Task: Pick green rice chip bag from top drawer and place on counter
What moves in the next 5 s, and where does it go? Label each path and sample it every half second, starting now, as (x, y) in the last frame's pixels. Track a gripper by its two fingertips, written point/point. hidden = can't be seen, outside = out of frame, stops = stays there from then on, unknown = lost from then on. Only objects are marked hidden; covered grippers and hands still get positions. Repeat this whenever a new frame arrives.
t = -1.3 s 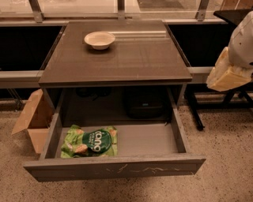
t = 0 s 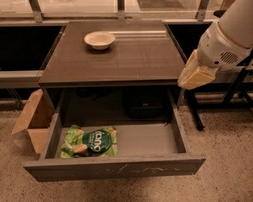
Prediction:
robot gripper: (179, 86)/(178, 81) (165, 99)/(164, 85) (150, 113)/(149, 88) (136, 126)/(134, 95) (122, 137)/(119, 107) (110, 143)/(108, 114) (100, 145)/(99, 119) (95, 148)/(96, 122) (92, 149)/(92, 124) (87, 150)/(87, 129) (82, 145)/(82, 136)

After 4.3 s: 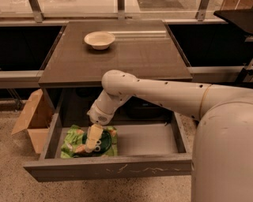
green rice chip bag: (89, 143) (89, 141) (91, 133) (93, 123) (100, 113) (109, 104) (119, 78) (129, 51) (138, 36) (143, 37) (139, 47)
robot gripper: (88, 151)/(89, 127) (83, 146)/(84, 134) (85, 136)/(85, 127) (89, 123)/(89, 115) (97, 113)/(97, 104) (107, 104)/(106, 94) (116, 78)/(116, 68) (124, 50)/(125, 40) (131, 34)/(132, 26) (136, 34)/(136, 27) (136, 43)/(138, 32)

